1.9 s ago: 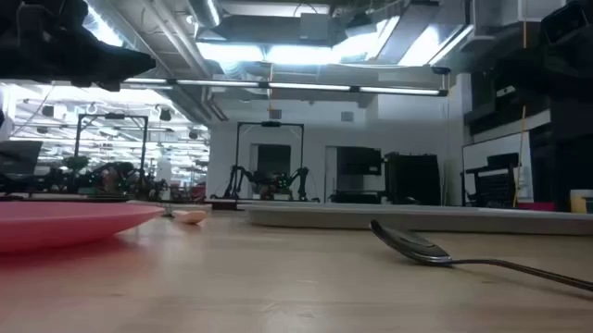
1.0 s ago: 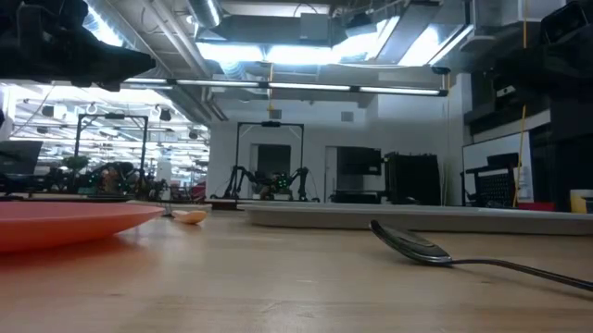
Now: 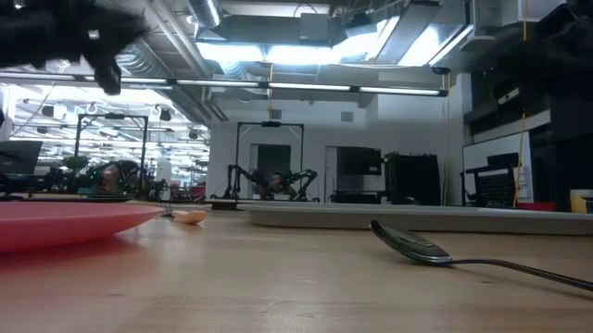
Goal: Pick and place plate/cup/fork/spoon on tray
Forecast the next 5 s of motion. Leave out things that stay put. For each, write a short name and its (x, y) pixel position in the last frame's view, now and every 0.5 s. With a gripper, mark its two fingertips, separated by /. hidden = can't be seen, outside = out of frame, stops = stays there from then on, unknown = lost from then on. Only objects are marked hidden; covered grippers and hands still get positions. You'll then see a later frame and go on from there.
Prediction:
pink plate: (56, 225) (56, 225) (56, 225) (56, 225) (56, 225) (56, 225) (56, 225) (56, 225) (55, 226) (58, 228) (110, 196)
robot's left gripper: (147, 15)/(142, 5) (160, 71)/(158, 67) (148, 100)/(148, 97) (143, 109)/(145, 101) (176, 148)/(182, 143) (124, 179)/(121, 170) (128, 184)/(122, 179) (110, 206)/(102, 199) (82, 224)/(68, 215) (76, 221)/(75, 220) (149, 124)/(149, 124)
robot's right gripper: (515, 50)/(502, 59) (515, 47)/(502, 58) (515, 50)/(502, 59) (515, 55)/(502, 64) (497, 61)/(487, 70) (496, 65)/(487, 74) stops

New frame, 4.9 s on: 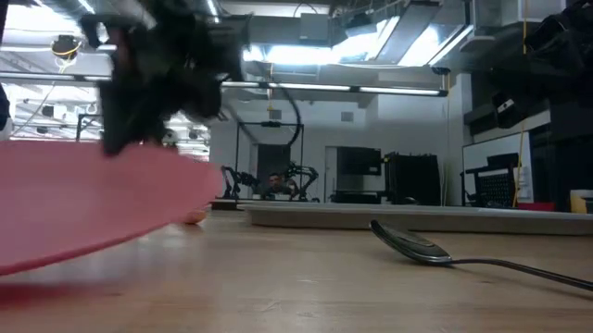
pink plate: (79, 201) (235, 178) (367, 164) (395, 181) (397, 181) (397, 185) (402, 197) (408, 208) stops
robot's left gripper: (120, 150)/(120, 150) (277, 90)/(277, 90) (321, 146)/(321, 146) (332, 162)/(333, 161) (337, 164)/(338, 163) (335, 165)/(336, 164) (332, 167)/(339, 164) (337, 160)/(343, 155) (317, 174)/(322, 172) (320, 192)/(325, 193) (318, 206)/(321, 208)

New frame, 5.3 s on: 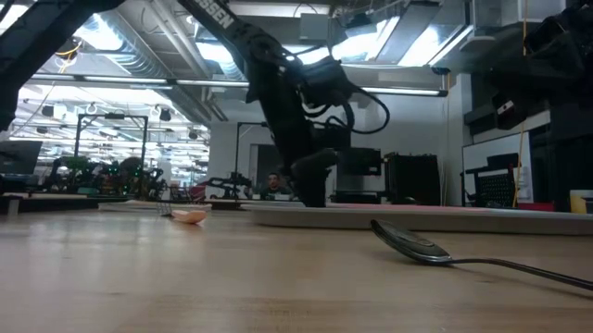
pink plate: (412, 208) (427, 208) stops
robot's left gripper: (322, 216)/(325, 218) (345, 204)/(349, 205) (298, 162)/(300, 162) (208, 162)/(205, 161) (242, 137)/(241, 134) (255, 127)/(255, 124) stops
robot's right gripper: (496, 71)/(486, 79) (496, 71)/(486, 79) (505, 13)/(494, 23) outside outside outside outside outside outside outside outside

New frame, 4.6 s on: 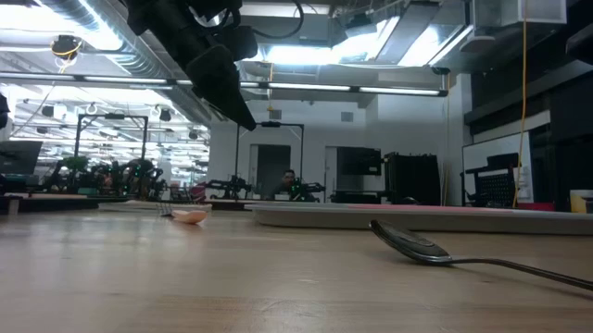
pale green cup: hidden hidden hidden hidden hidden (443, 13) (448, 88) (423, 110) (444, 123) (444, 149) (456, 179)
robot's right gripper: outside outside outside outside outside outside (460, 79)/(460, 79) (431, 105)/(431, 105) (452, 116)/(452, 116) (446, 140)/(446, 140) (462, 179)/(462, 179)

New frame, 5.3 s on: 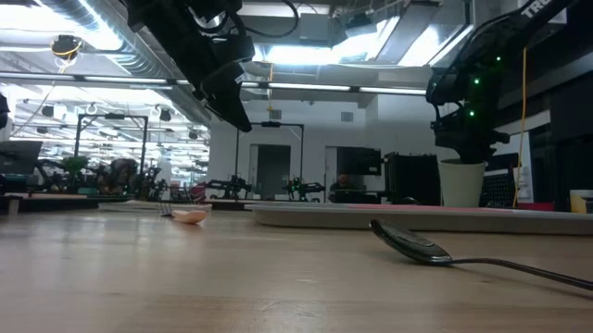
robot's right gripper: (469, 184)/(470, 184) (469, 184)/(470, 184) (472, 184)/(473, 184) (471, 184)/(473, 184) (471, 184)/(472, 184) (471, 185)/(475, 184) (469, 177)/(474, 176) (466, 167)/(470, 166) (445, 129)/(450, 131) (454, 50)/(451, 61) (459, 72)/(453, 82)

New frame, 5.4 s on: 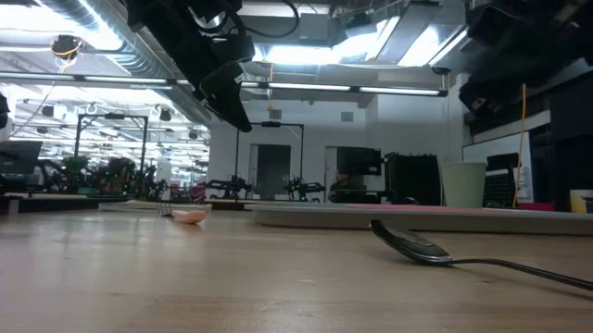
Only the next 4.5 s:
fork with peach handle: (184, 216) (184, 216) (184, 216) (184, 216) (184, 216) (184, 216) (184, 216) (184, 216) (184, 216) (149, 215)
robot's left gripper: (248, 129)/(251, 130) (248, 129)/(251, 130) (248, 129)/(251, 130) (249, 129)/(251, 130) (249, 129)/(252, 129) (249, 129)/(252, 129) (265, 116)/(267, 116) (242, 147)/(250, 143) (211, 218)/(220, 219) (148, 219)/(157, 220)
robot's right gripper: (473, 81)/(464, 91) (487, 66)/(478, 73) (491, 73)/(485, 80) (471, 83)/(466, 88) (469, 89)/(464, 94) (468, 90)/(463, 95) (470, 90)/(465, 95) stops

